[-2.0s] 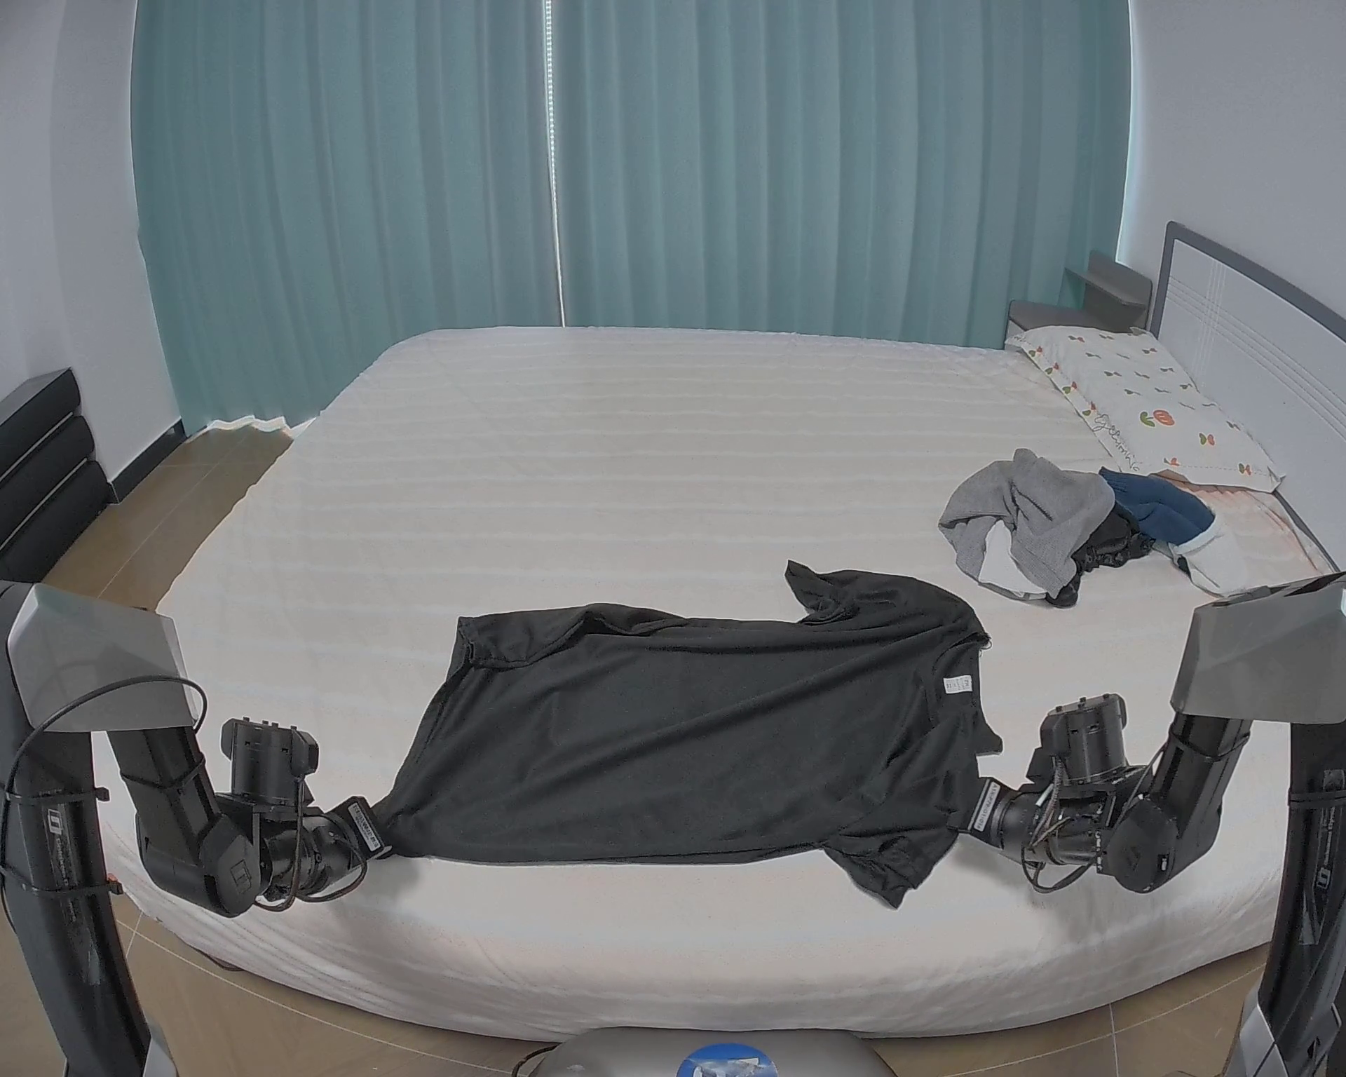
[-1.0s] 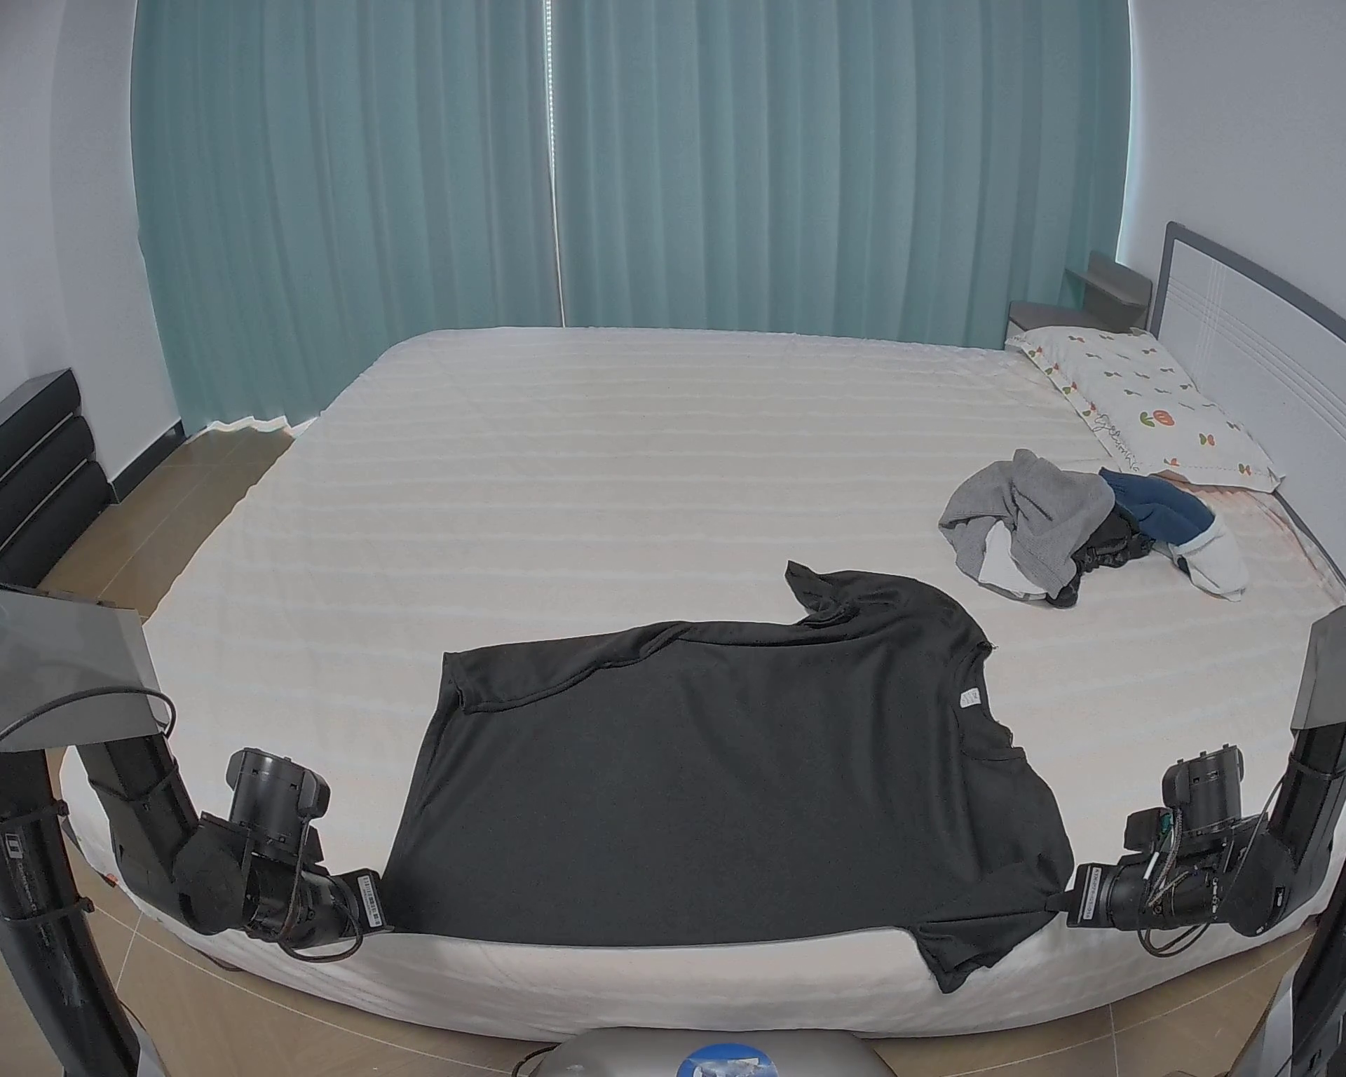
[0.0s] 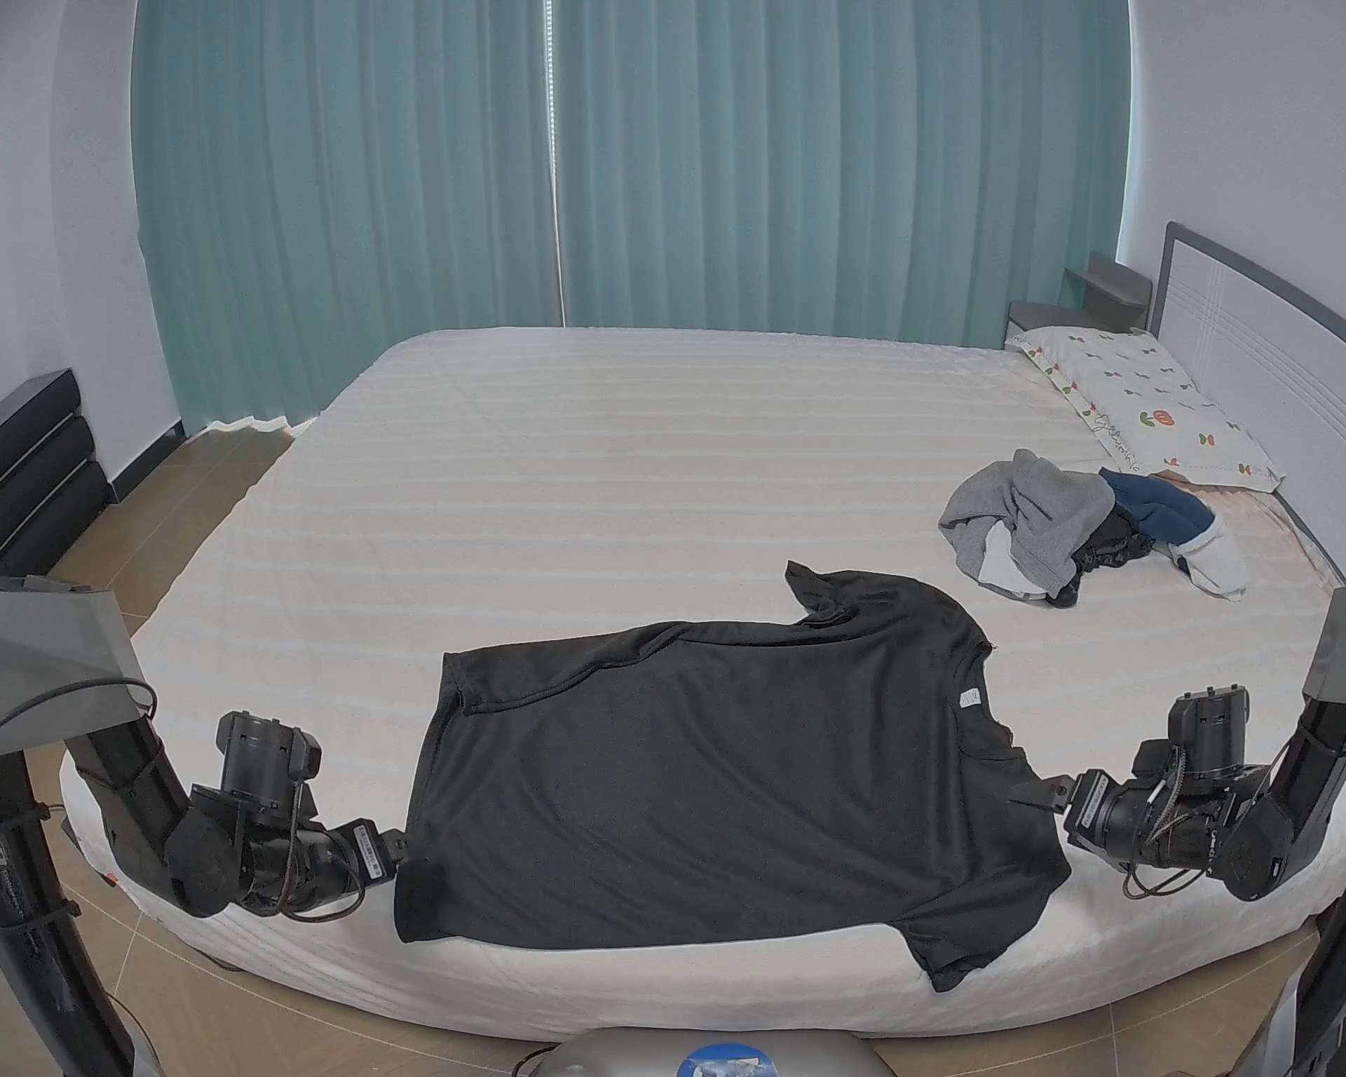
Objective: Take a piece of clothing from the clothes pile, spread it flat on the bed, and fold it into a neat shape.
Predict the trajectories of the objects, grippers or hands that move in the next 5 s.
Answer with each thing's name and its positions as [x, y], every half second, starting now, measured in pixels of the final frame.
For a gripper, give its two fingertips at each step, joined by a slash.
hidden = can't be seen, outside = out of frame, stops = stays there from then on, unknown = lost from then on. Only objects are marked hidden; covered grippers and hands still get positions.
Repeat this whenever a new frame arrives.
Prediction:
black T-shirt: [736, 783] [738, 806] stops
robot's left gripper: [341, 886]/[423, 856] [352, 846]/[426, 801] [369, 797]/[433, 734] [441, 737]/[506, 676] [469, 758]/[535, 700] [466, 738]/[529, 683] [480, 673]/[483, 669] [447, 613]/[449, 609] [443, 628]/[451, 612] [429, 692]/[463, 620] [424, 703]/[454, 626]
robot's right gripper: [1017, 787]/[1074, 829] [977, 751]/[1018, 815] [970, 742]/[1002, 810] [965, 755]/[995, 823] [958, 769]/[990, 836] [956, 771]/[989, 837] [956, 772]/[989, 838] [954, 775]/[988, 840] [951, 777]/[986, 842] [954, 753]/[988, 818] [951, 655]/[1007, 700]

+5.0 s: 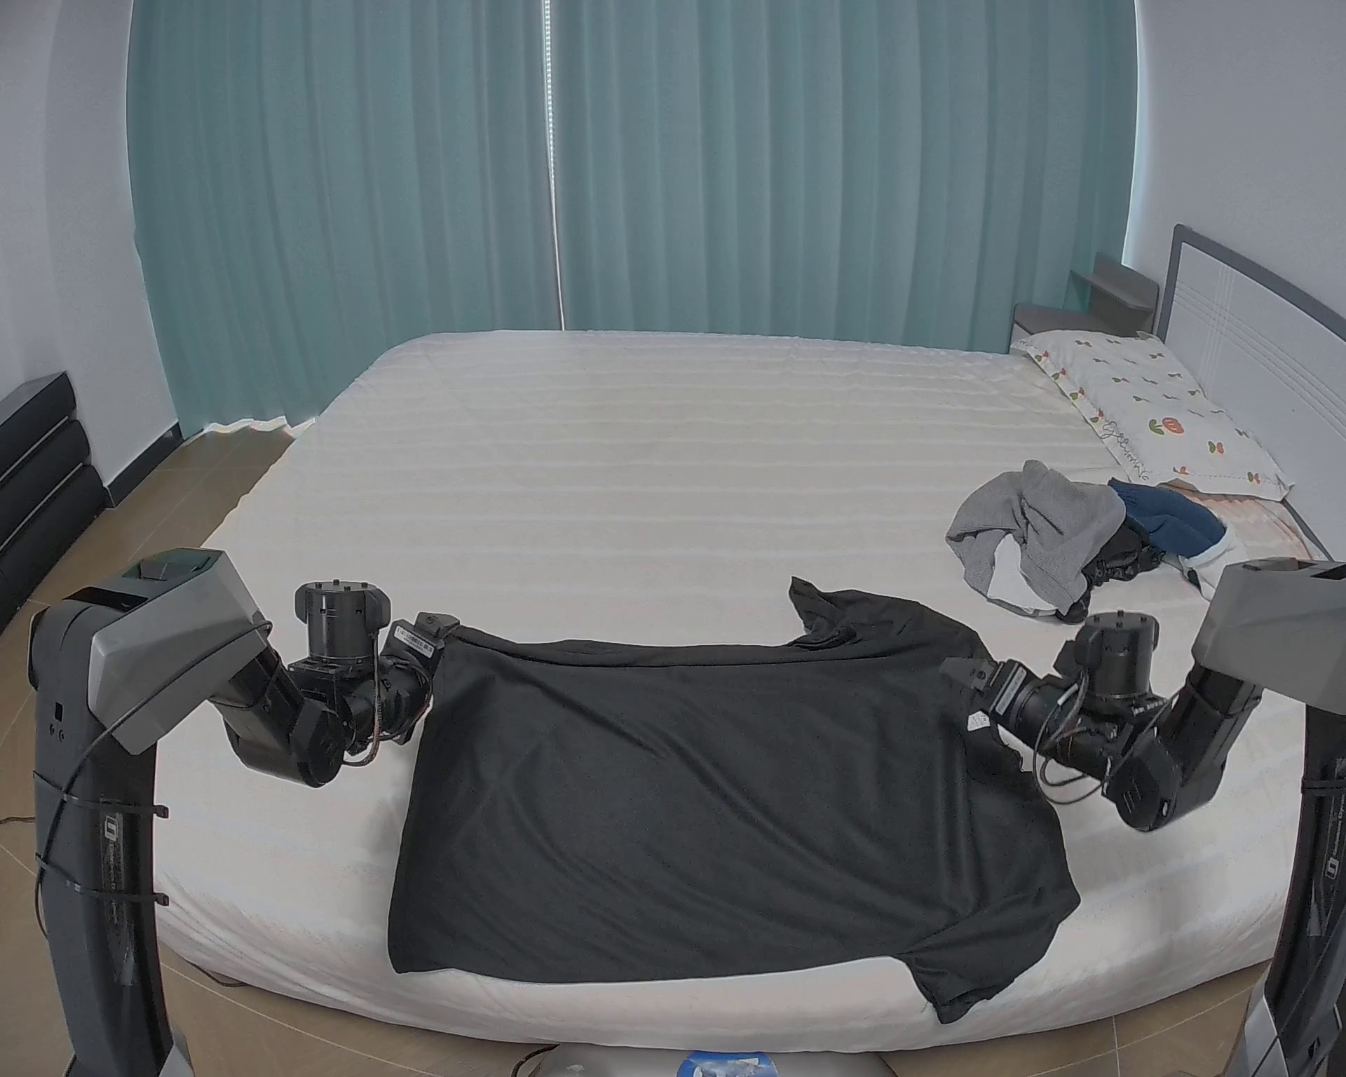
robot's right gripper: [951, 655]/[1007, 700] [948, 589]/[1008, 632] [961, 613]/[1019, 655] [988, 631]/[996, 638] [991, 617]/[994, 619] [961, 631]/[1016, 666] [982, 631]/[985, 633] [987, 597]/[990, 599] [953, 617]/[1008, 652] [953, 632]/[992, 656] [981, 613]/[985, 616]

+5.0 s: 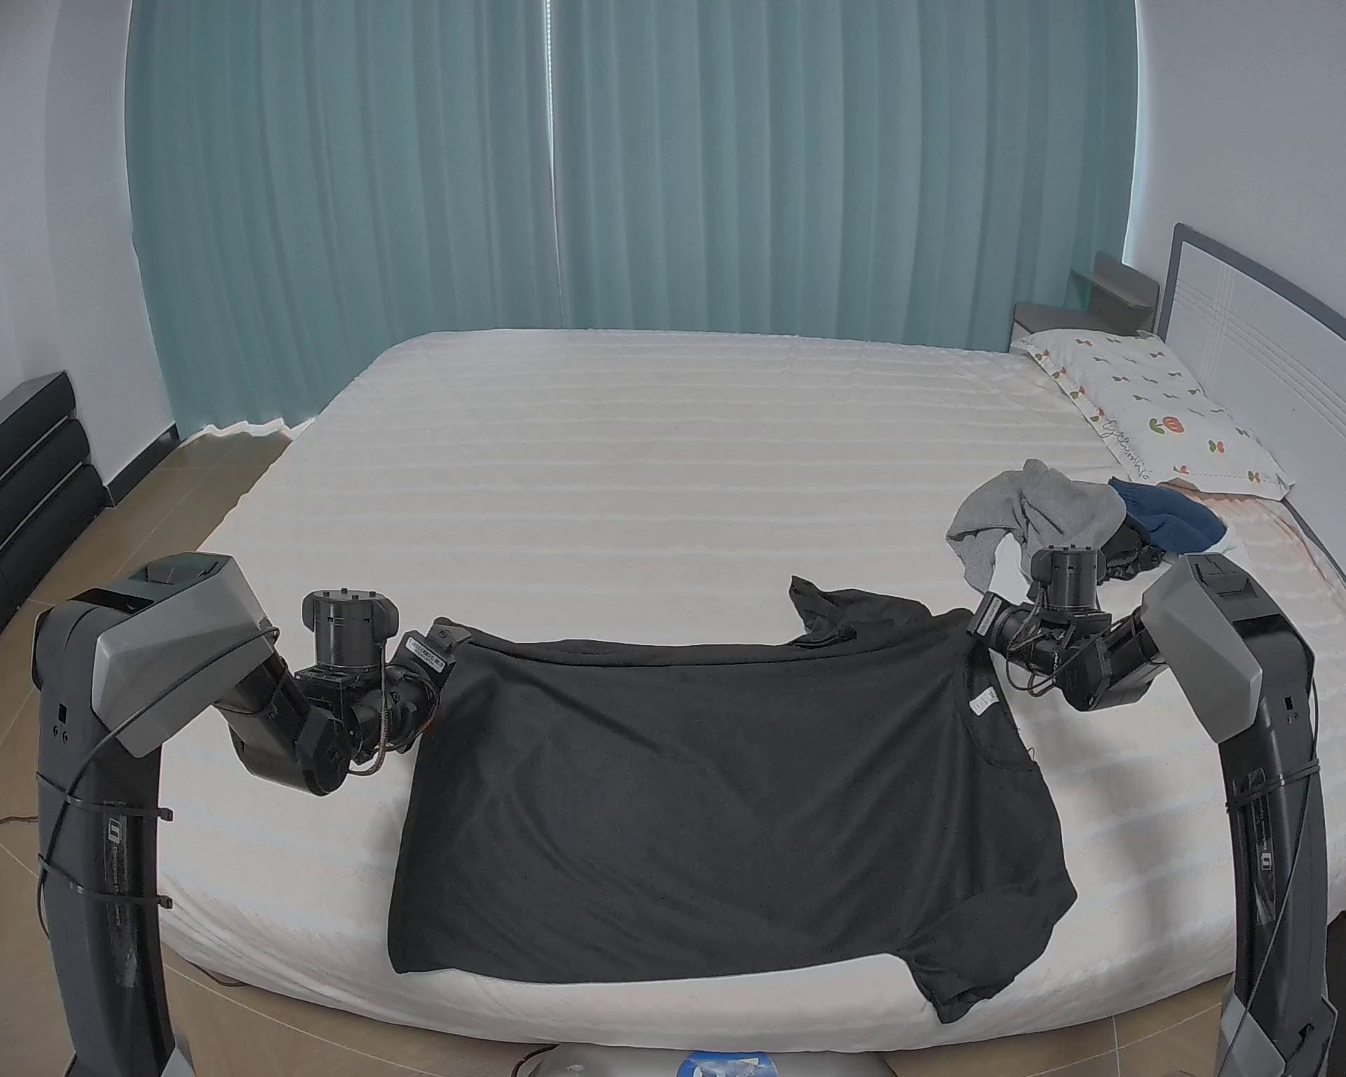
black T-shirt: [732, 801] [730, 797] [730, 797] [730, 797] [730, 797] [729, 759] [728, 727] stops
robot's left gripper: [427, 711]/[466, 639] [427, 712]/[466, 640] [427, 712]/[465, 640] [416, 716]/[456, 640] [405, 811]/[446, 732] [409, 845]/[451, 769] [418, 829]/[458, 753] [421, 843]/[463, 770] [421, 844]/[464, 771] [406, 852]/[468, 799] [408, 864]/[478, 821]
robot's right gripper: [981, 613]/[985, 616] [982, 606]/[988, 610] [974, 592]/[1028, 631] [1001, 668]/[1053, 718] [1017, 758]/[1065, 811] [998, 834]/[1052, 873] [989, 812]/[1041, 851] [1015, 820]/[1021, 824] [1032, 814]/[1035, 817] stops

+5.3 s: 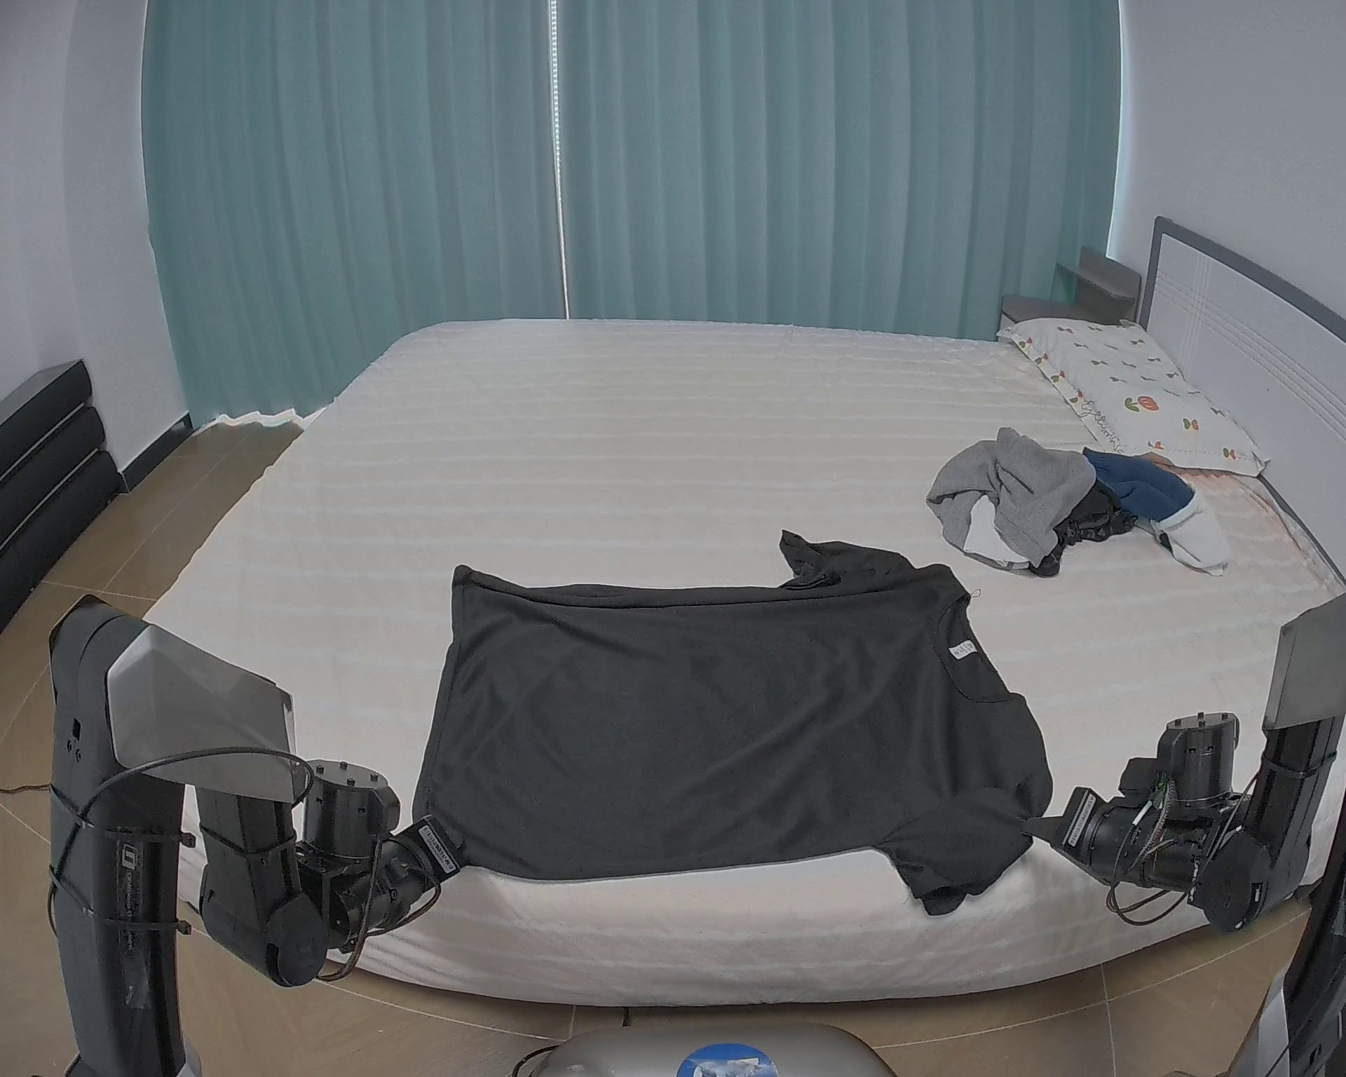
black T-shirt: [732, 721] [732, 719] [732, 730] [730, 738] [726, 742] [726, 743] [724, 746] [722, 748] [721, 749] [721, 749] [725, 779]
robot's left gripper: [432, 852]/[456, 838] [412, 821]/[416, 818] [393, 813]/[397, 810] [398, 843]/[403, 841] [402, 845]/[406, 843] [402, 845]/[407, 843] [402, 862]/[407, 860] [389, 878]/[409, 870] [352, 847]/[426, 807] [342, 827]/[410, 780] [338, 820]/[405, 773]
robot's right gripper: [1030, 817]/[1033, 819] [1032, 837]/[1035, 839] [1048, 850]/[1052, 851] [1048, 872]/[1051, 872] [1013, 837]/[1077, 853] [1003, 829]/[1065, 849] [1011, 826]/[1071, 849] [1012, 830]/[1072, 852] [1018, 809]/[1076, 838] [1026, 782]/[1082, 813] [1029, 772]/[1084, 805]

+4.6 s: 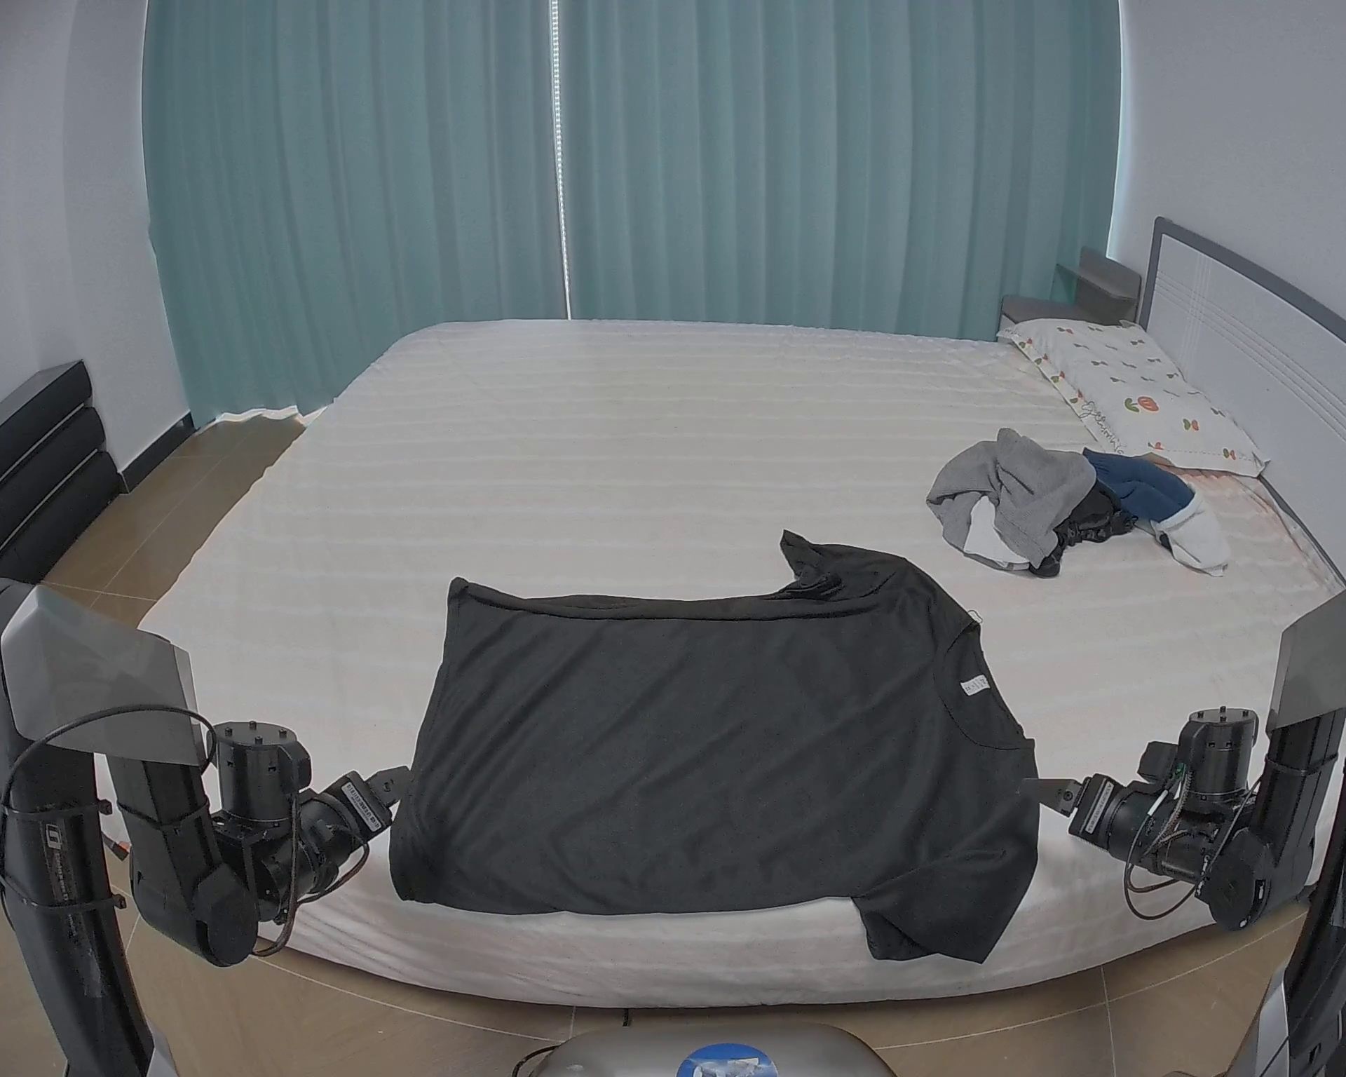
black T-shirt: [721, 749] [726, 787] [726, 791] [704, 804] [707, 805] [718, 807] stops
robot's left gripper: [337, 823]/[405, 775] [338, 816]/[405, 768] [339, 803]/[403, 754] [342, 789]/[404, 737] [342, 778]/[402, 722] [339, 778]/[395, 720] [348, 756]/[402, 696] [380, 677]/[434, 616] [414, 609]/[464, 553] [429, 654]/[480, 602] [438, 618]/[441, 615]
robot's right gripper: [1028, 777]/[1084, 808] [1029, 772]/[1084, 805] [1028, 773]/[1083, 806] [1021, 772]/[1071, 814] [1016, 769]/[1063, 814] [1013, 772]/[1062, 816] [1016, 761]/[1057, 815] [1015, 749]/[1049, 811] [1003, 763]/[1032, 829] [993, 777]/[1023, 841] [992, 778]/[1022, 842]

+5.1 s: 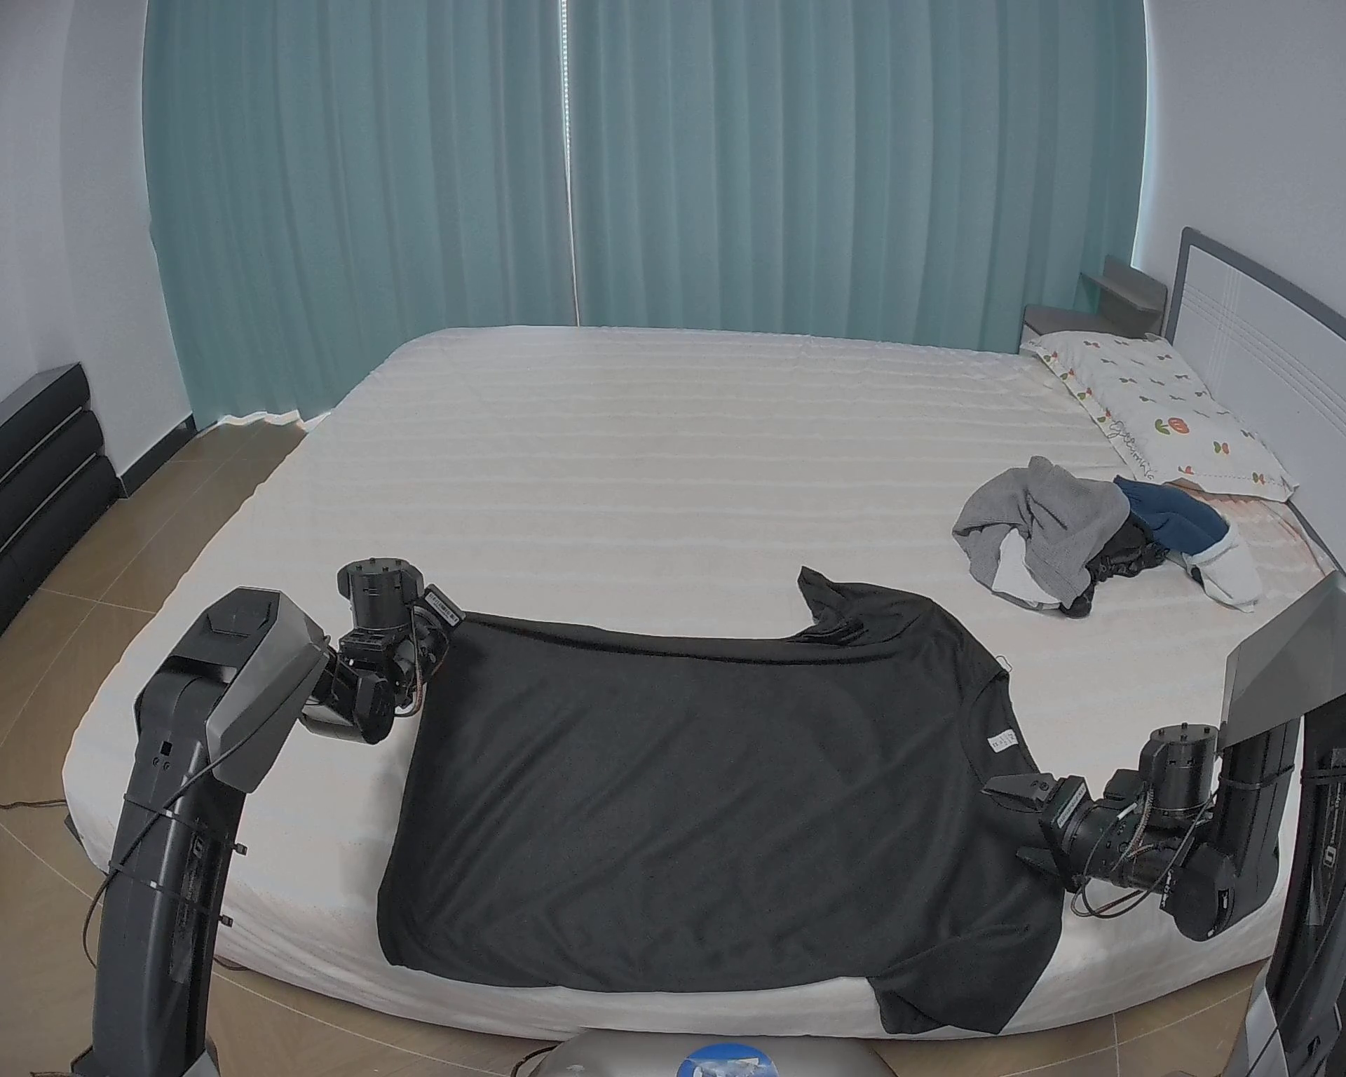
robot's right gripper: [992, 778]/[1022, 842] [991, 779]/[1021, 843] [993, 769]/[1023, 833] [980, 682]/[1019, 737] [951, 582]/[1005, 626] [930, 571]/[987, 609] [930, 593]/[970, 619] [957, 600]/[960, 602] [931, 586]/[971, 613] [937, 606]/[955, 617] [959, 590]/[962, 592]

